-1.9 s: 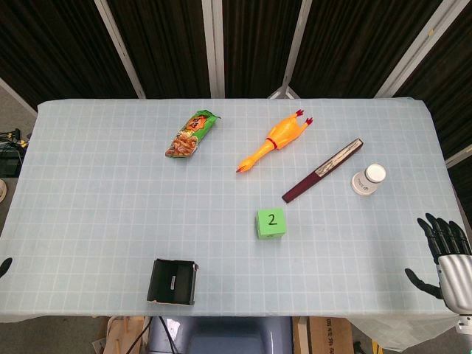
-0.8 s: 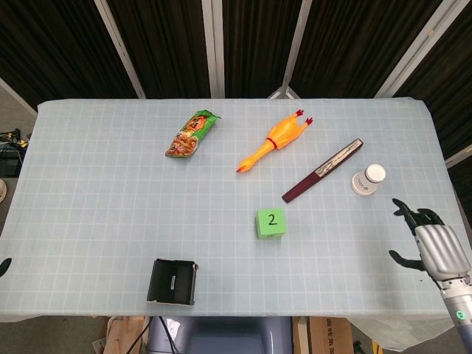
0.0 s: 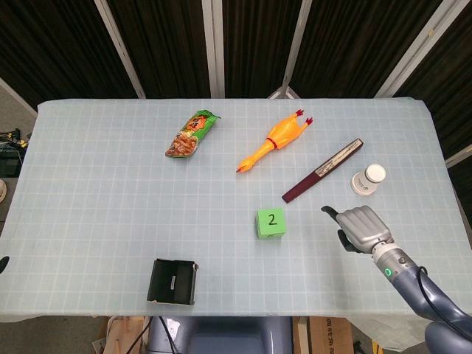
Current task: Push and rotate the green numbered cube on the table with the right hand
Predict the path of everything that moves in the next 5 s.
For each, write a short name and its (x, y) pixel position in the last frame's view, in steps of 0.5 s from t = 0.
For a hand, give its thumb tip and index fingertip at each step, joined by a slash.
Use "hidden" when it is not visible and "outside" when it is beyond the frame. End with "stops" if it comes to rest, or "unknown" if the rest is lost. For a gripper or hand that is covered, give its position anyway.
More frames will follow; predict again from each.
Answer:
green numbered cube: (271, 223) (271, 223) (271, 223) (271, 223) (270, 223) (267, 222) (260, 223) (256, 221) (250, 221) (243, 220) (236, 220)
right robot hand: (340, 232)/(323, 209) (319, 232)/(303, 212) (313, 231)/(299, 212) (306, 230)/(293, 212) (298, 230)/(285, 213) (292, 228)/(279, 210) (283, 227)/(270, 210) (274, 225)/(261, 207) (264, 223)/(251, 205) (253, 223)/(239, 204) (244, 222)/(229, 204)

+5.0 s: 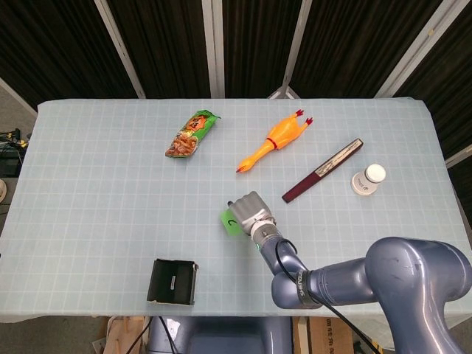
green numbered cube: (236, 220) (237, 215) (247, 209) (247, 209) (247, 209) (247, 209) (247, 209) (247, 209) (247, 207) (245, 201) (244, 197)
right robot hand: (244, 222)/(229, 204) (247, 216)/(232, 198) (255, 205)/(240, 184) (257, 218)/(242, 199) (288, 237)/(272, 218) (288, 239)/(273, 220) (282, 235)/(268, 216) (276, 234)/(261, 215) (273, 233)/(258, 215) (270, 225)/(257, 207) (271, 215)/(258, 196)

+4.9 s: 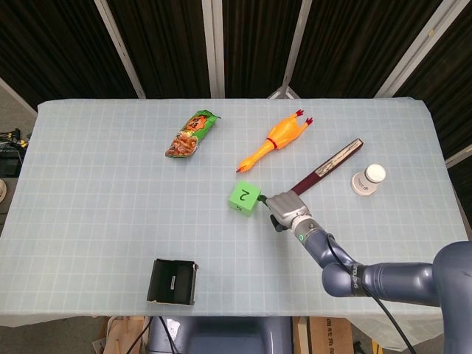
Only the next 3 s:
right robot hand: (271, 216)/(259, 198) (269, 210)/(256, 192) (269, 203)/(257, 184) (289, 192)/(278, 170) (348, 201)/(351, 162) (392, 243)/(404, 195) (392, 271)/(394, 224)

